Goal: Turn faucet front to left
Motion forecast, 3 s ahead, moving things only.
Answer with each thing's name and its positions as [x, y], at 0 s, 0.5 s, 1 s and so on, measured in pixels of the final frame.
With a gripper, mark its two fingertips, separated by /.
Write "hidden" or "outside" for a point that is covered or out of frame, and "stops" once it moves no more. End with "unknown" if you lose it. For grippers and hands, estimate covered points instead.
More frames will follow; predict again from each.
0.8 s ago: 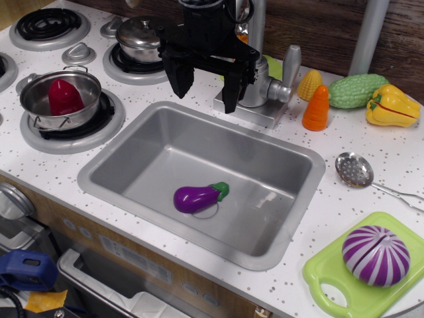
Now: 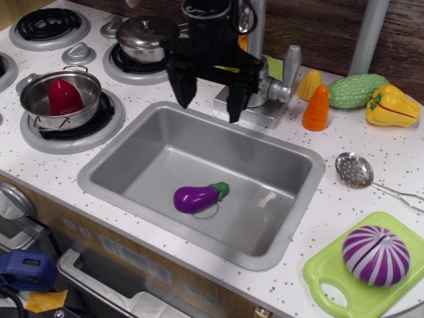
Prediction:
silver faucet: [244, 43] [244, 43] [244, 43] [238, 39] [233, 35] [230, 32] [229, 32]
black robot gripper: [184, 108]/[234, 123] [222, 108]/[272, 123] [238, 89]/[286, 105] [210, 71]/[252, 88] [189, 54]/[226, 72] [184, 46]/[217, 63] [180, 49]/[212, 65]

